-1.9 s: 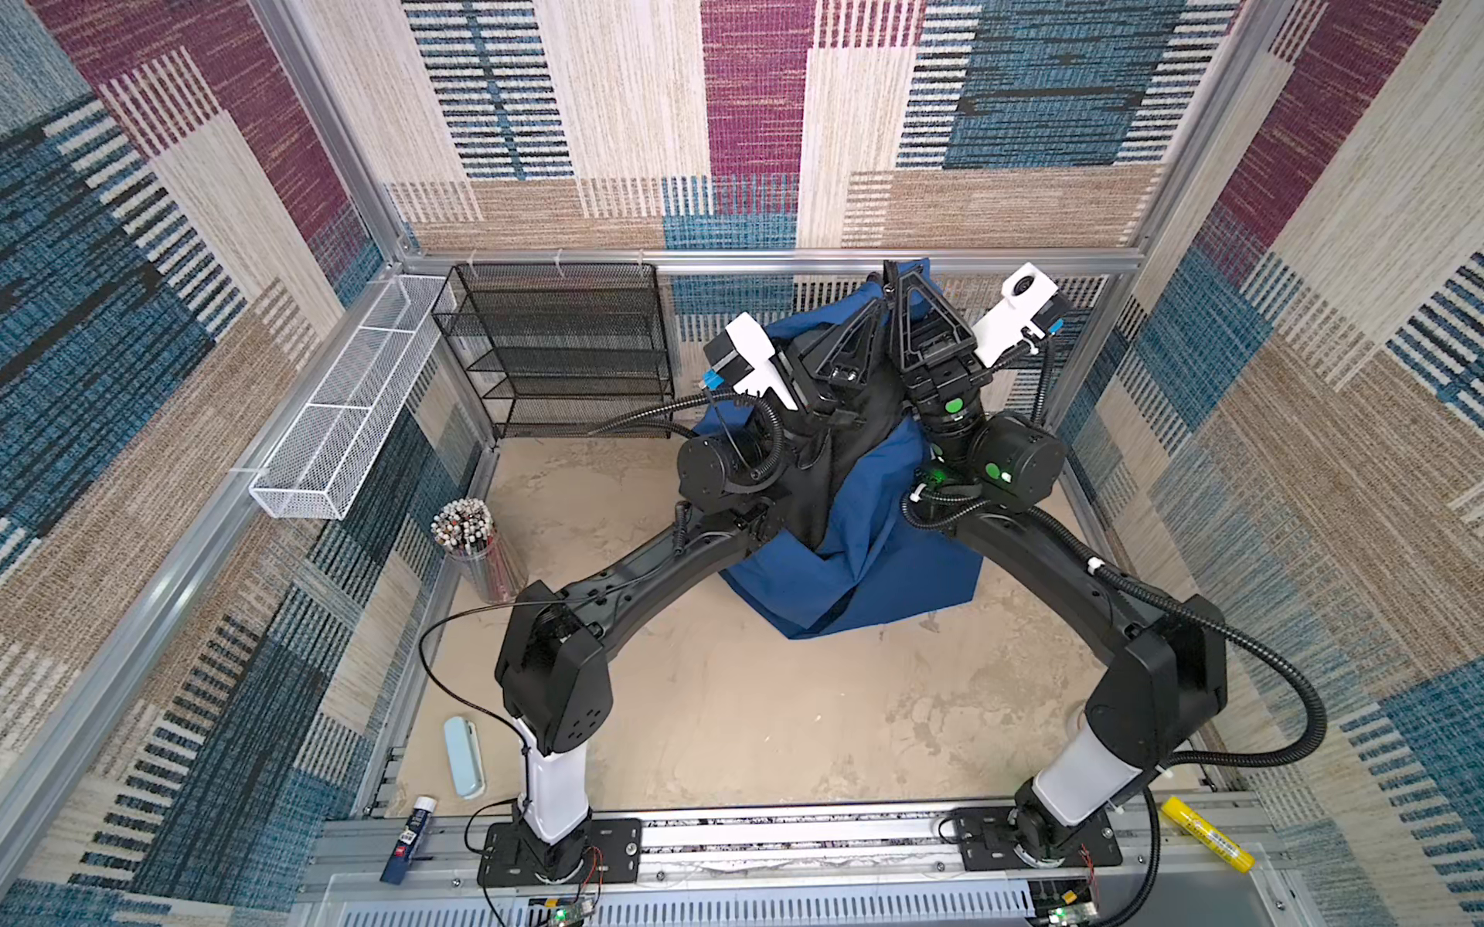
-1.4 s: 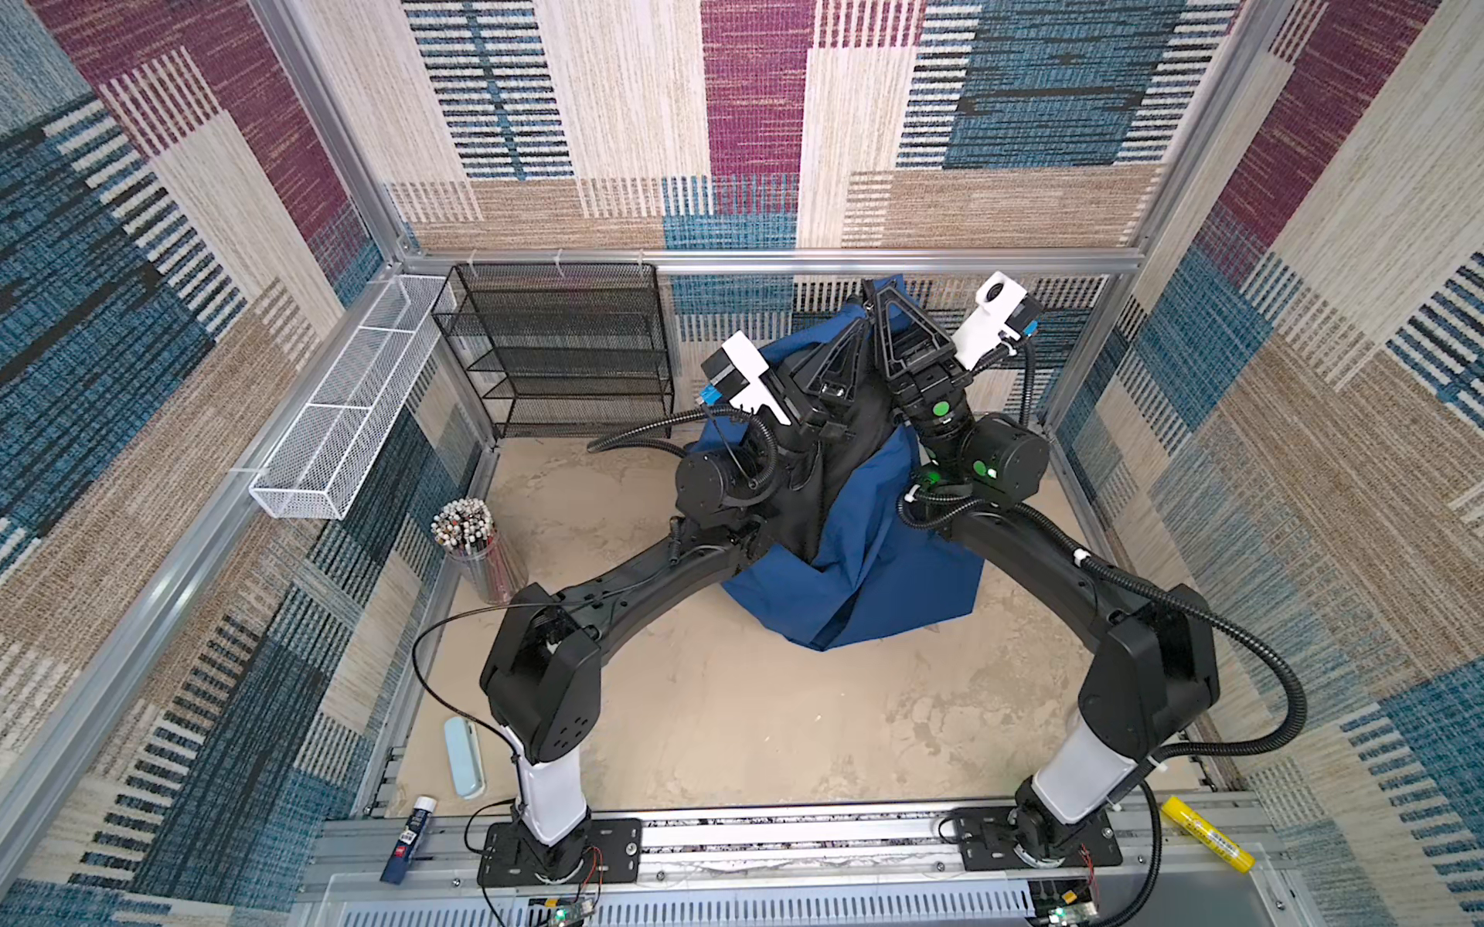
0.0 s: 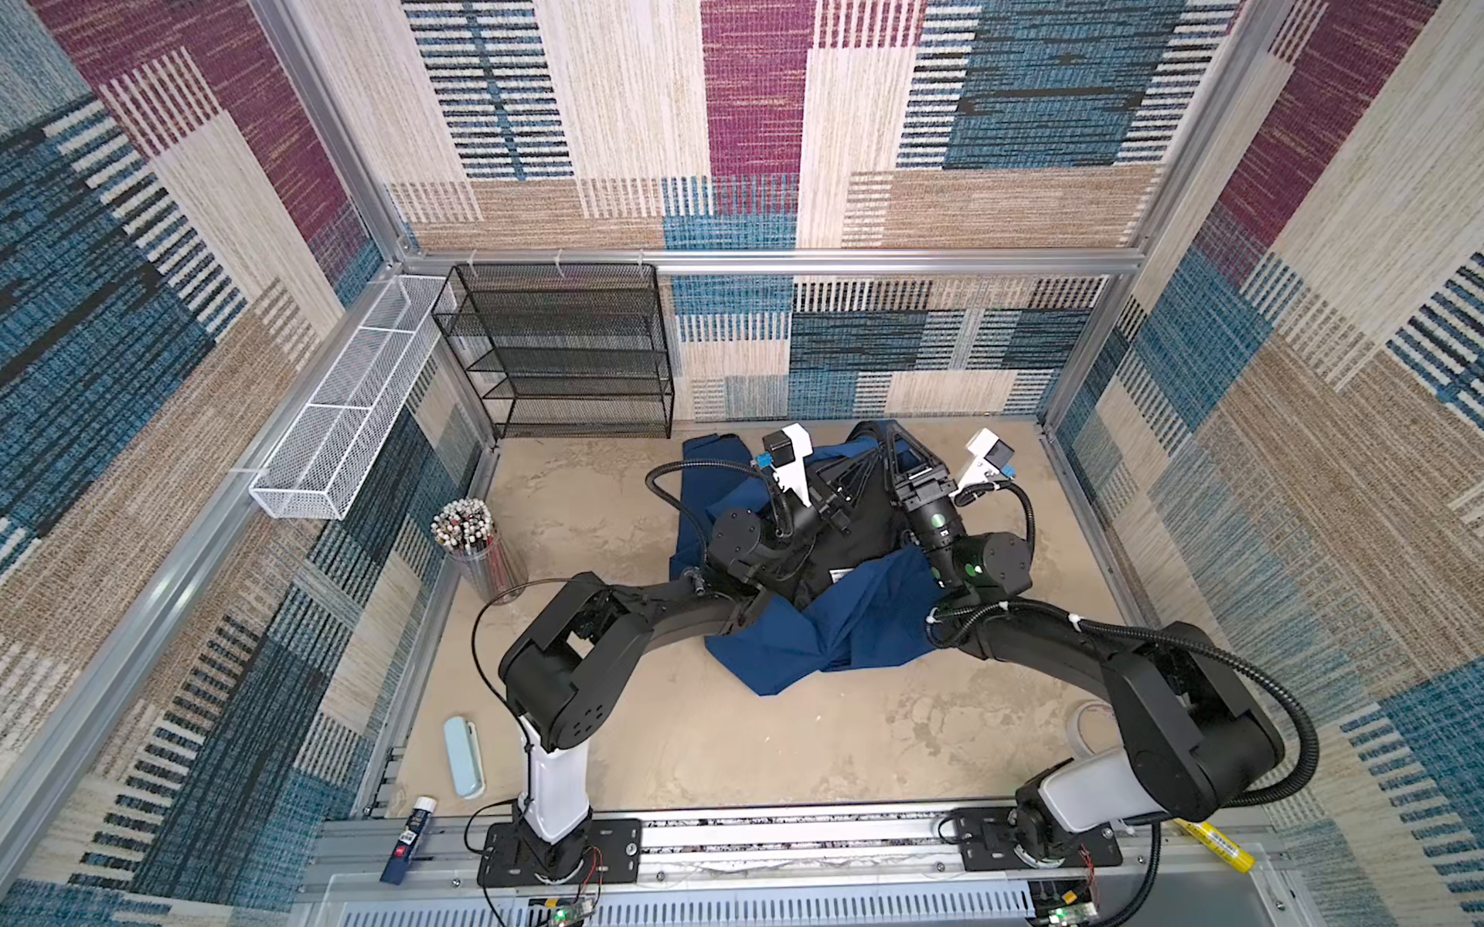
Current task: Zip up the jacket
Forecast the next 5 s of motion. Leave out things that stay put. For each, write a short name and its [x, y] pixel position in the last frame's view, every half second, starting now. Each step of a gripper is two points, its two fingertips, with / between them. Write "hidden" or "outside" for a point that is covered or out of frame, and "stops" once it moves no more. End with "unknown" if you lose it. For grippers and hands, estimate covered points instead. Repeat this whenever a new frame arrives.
robot's left gripper: [876, 451]/[878, 452] [880, 455]/[881, 456] [880, 458]/[881, 459] [876, 455]/[877, 456] [874, 454]/[875, 455] [860, 453]/[861, 454] [848, 455]/[849, 456] stops
robot's right gripper: [893, 424]/[889, 427] [933, 415]/[910, 429] [900, 429]/[888, 470] [879, 469]/[895, 511] [885, 488]/[923, 493] [867, 457]/[893, 431] [872, 461]/[888, 439] [865, 457]/[877, 440] [862, 462]/[871, 450] stops

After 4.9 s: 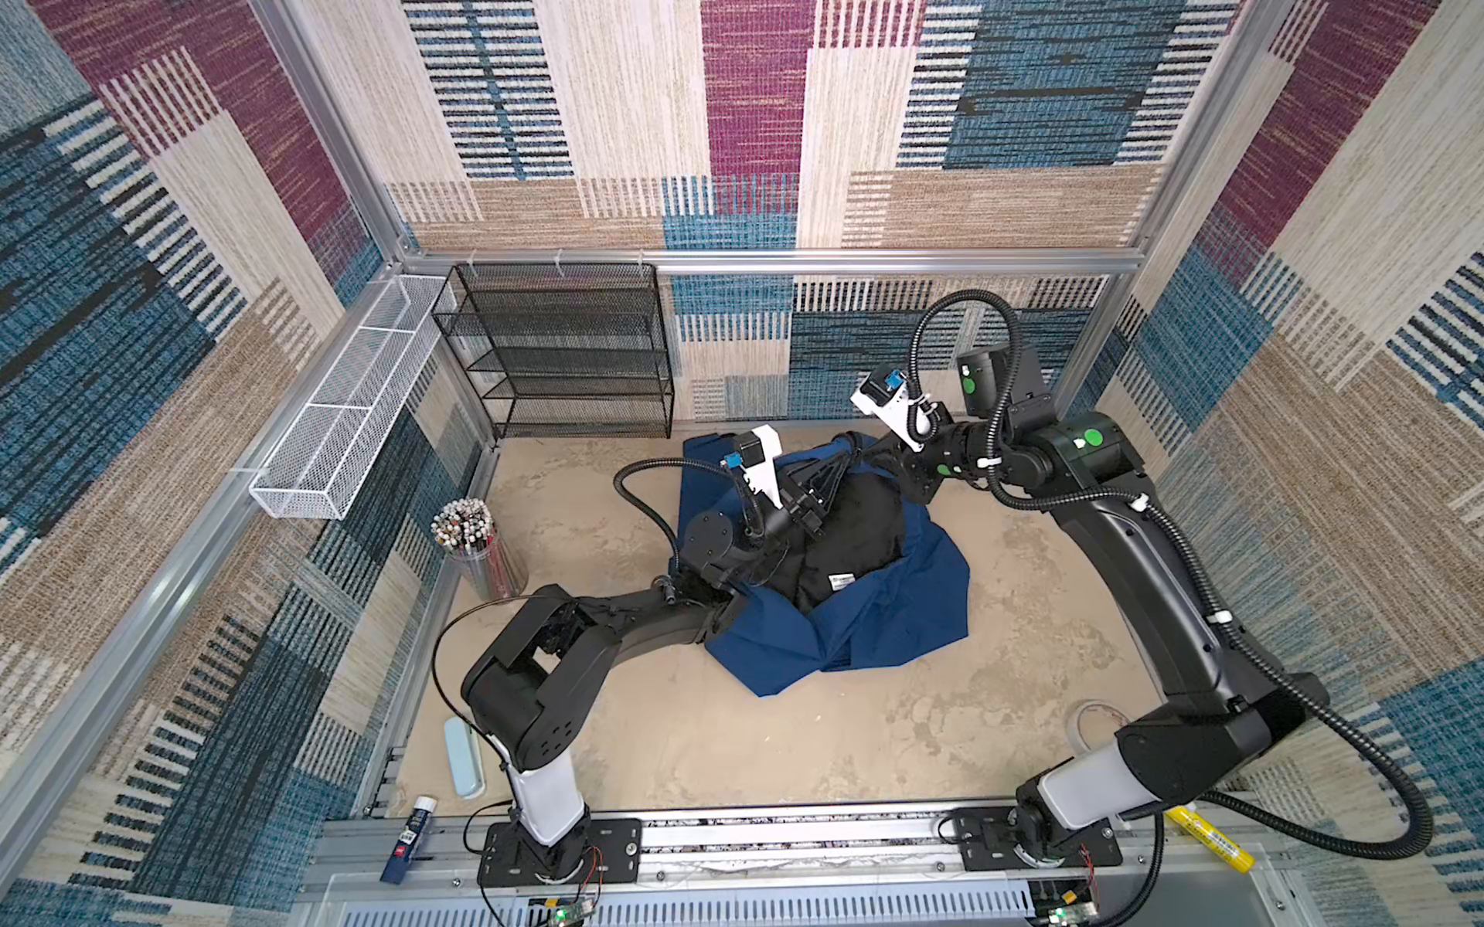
blue jacket: [821, 563] [821, 563] [814, 558] [801, 575] [793, 590] [788, 591] [786, 596] [779, 605] [793, 580] stops
robot's left gripper: [847, 453]/[848, 454] [846, 470]/[848, 470] [802, 417]/[803, 417] [713, 511]/[714, 511] [659, 589]/[661, 589] [617, 601]/[619, 600] [615, 612]/[617, 612] [616, 613]/[618, 613] [601, 535]/[603, 535] [618, 599]/[619, 598] [618, 597]/[619, 597]
robot's right gripper: [867, 455]/[868, 453] [865, 458]/[867, 456] [846, 438]/[847, 436] [745, 549]/[746, 547] [787, 494]/[827, 491] [852, 480]/[906, 485] [837, 506]/[888, 511] [859, 534]/[865, 534] [913, 445]/[916, 446] [926, 516]/[982, 544] [797, 536]/[839, 531]

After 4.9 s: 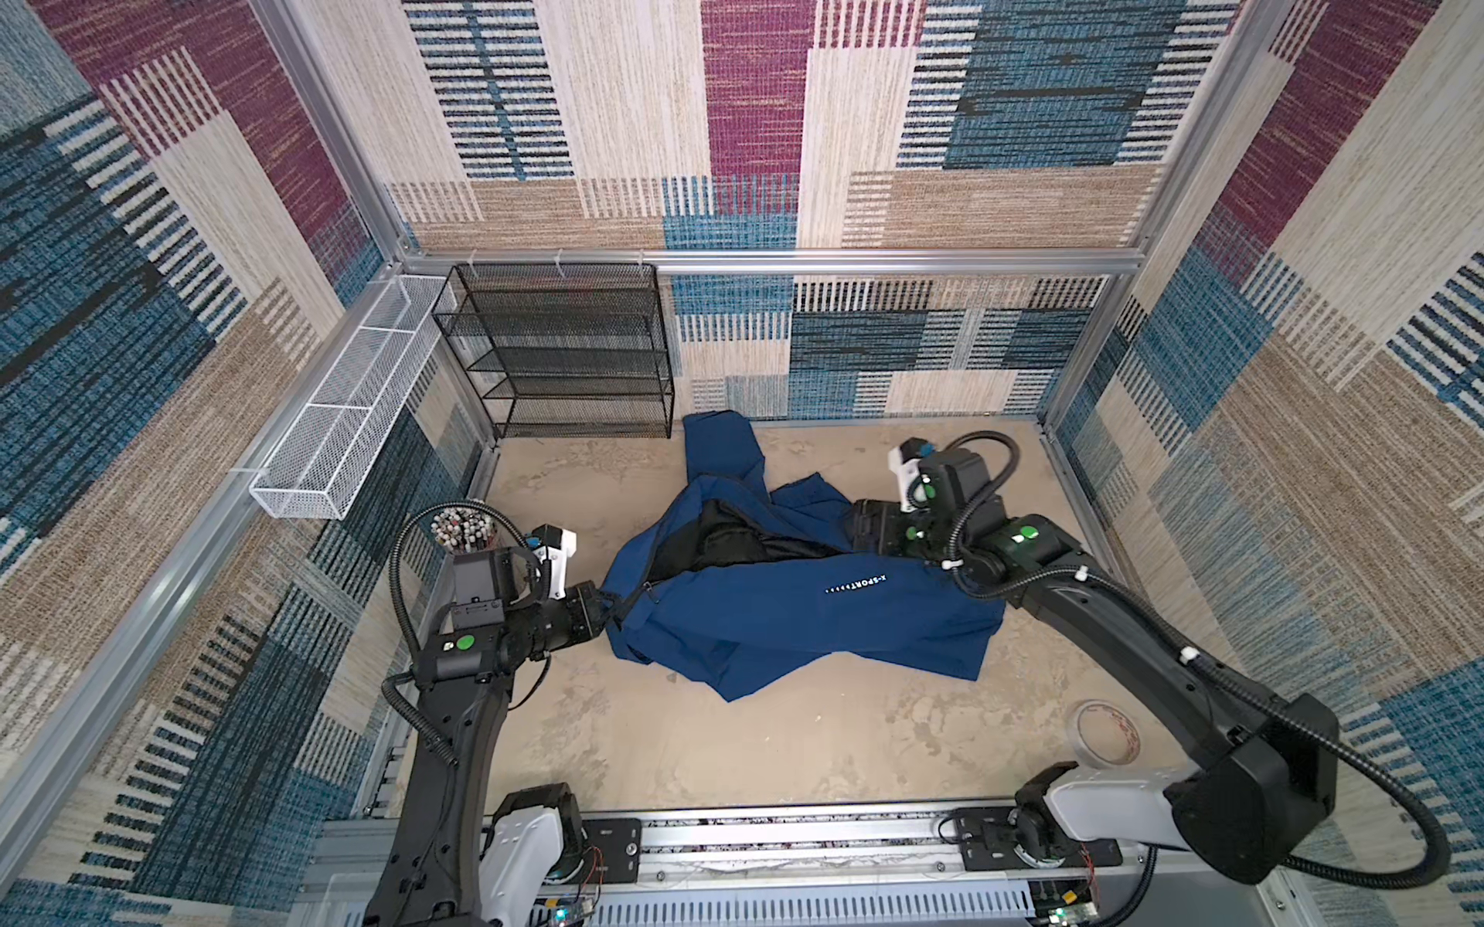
robot's left gripper: [619, 601]/[620, 600] [617, 594]/[618, 593] [618, 593]/[619, 592] [620, 599]/[622, 598] [621, 599]/[622, 598] [621, 598]/[622, 598] [620, 597]/[622, 597] [620, 597]/[621, 597] [619, 588]/[620, 587] [610, 567]/[612, 567] [595, 559]/[597, 559]
robot's right gripper: [839, 522]/[888, 526] [684, 579]/[700, 564] [641, 607]/[654, 592] [636, 591]/[651, 575] [649, 612]/[664, 597] [643, 610]/[654, 598] [649, 598]/[652, 596] [651, 594]/[653, 592] [661, 579]/[663, 578] [696, 547]/[697, 546] [758, 560]/[760, 559]

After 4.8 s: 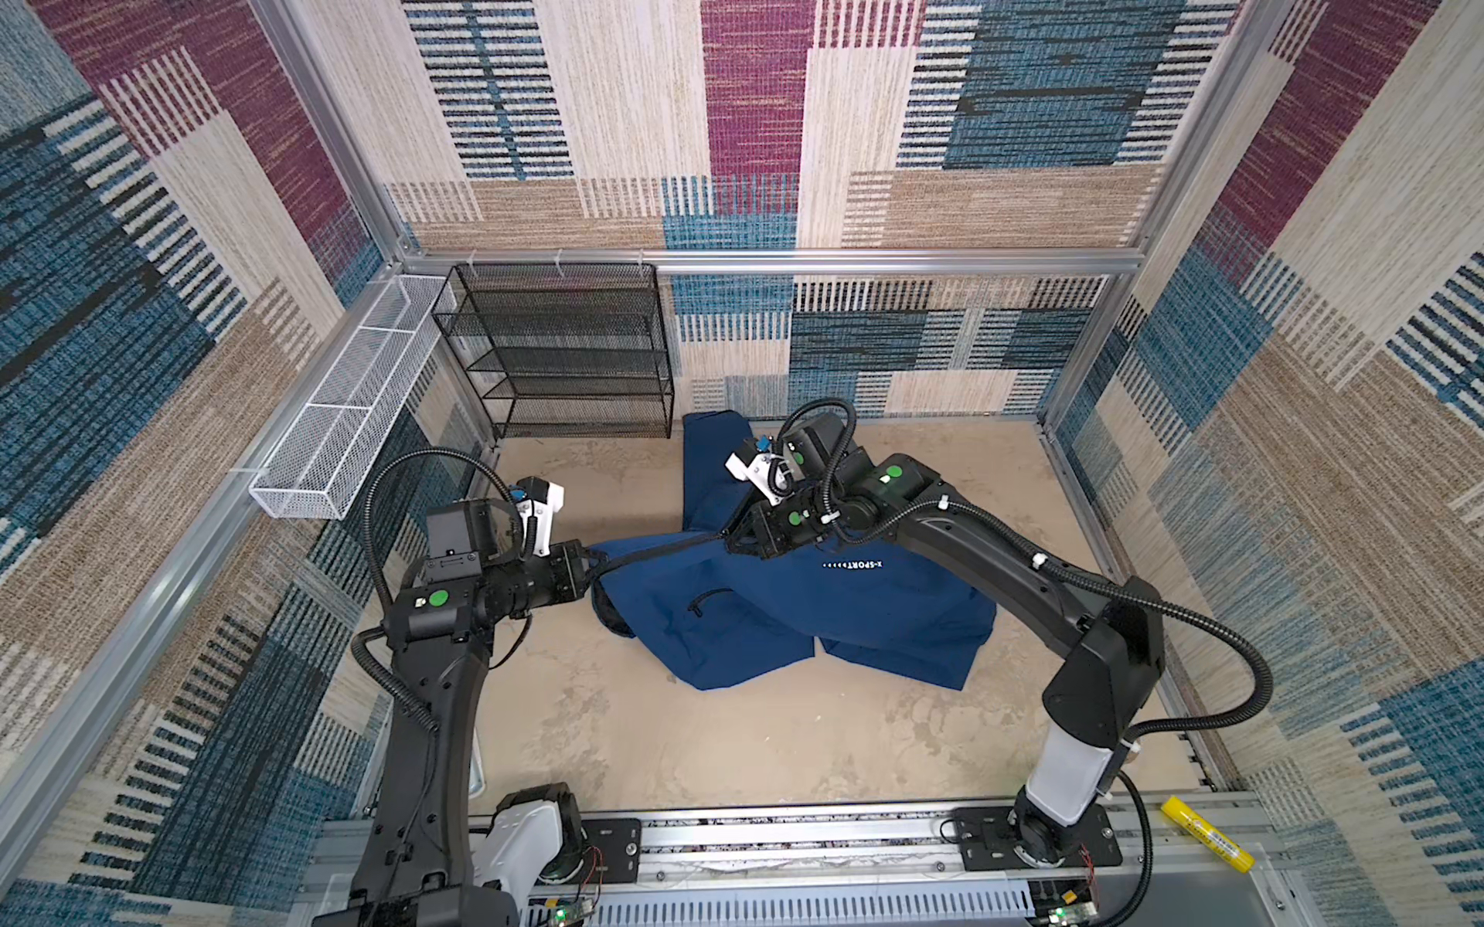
blue jacket: [793, 570] [796, 554] [799, 539] [780, 567] [759, 594] [779, 595] [805, 595] [816, 596] stops
robot's left gripper: [603, 559]/[604, 559] [583, 554]/[584, 554] [571, 517]/[573, 517] [547, 535]/[549, 535] [529, 560]/[530, 560] [559, 561]/[560, 561] [603, 587]/[605, 587] [558, 595]/[616, 586] [543, 571]/[604, 566] [520, 576]/[583, 564] [542, 581]/[600, 573]
robot's right gripper: [730, 546]/[732, 545] [806, 570]/[808, 570] [884, 454]/[886, 454] [892, 592]/[894, 592] [886, 603]/[887, 603] [925, 560]/[927, 561] [960, 580]/[962, 581] [943, 523]/[1006, 537] [967, 537]/[1032, 549] [987, 548]/[1052, 564] [972, 548]/[1036, 558]

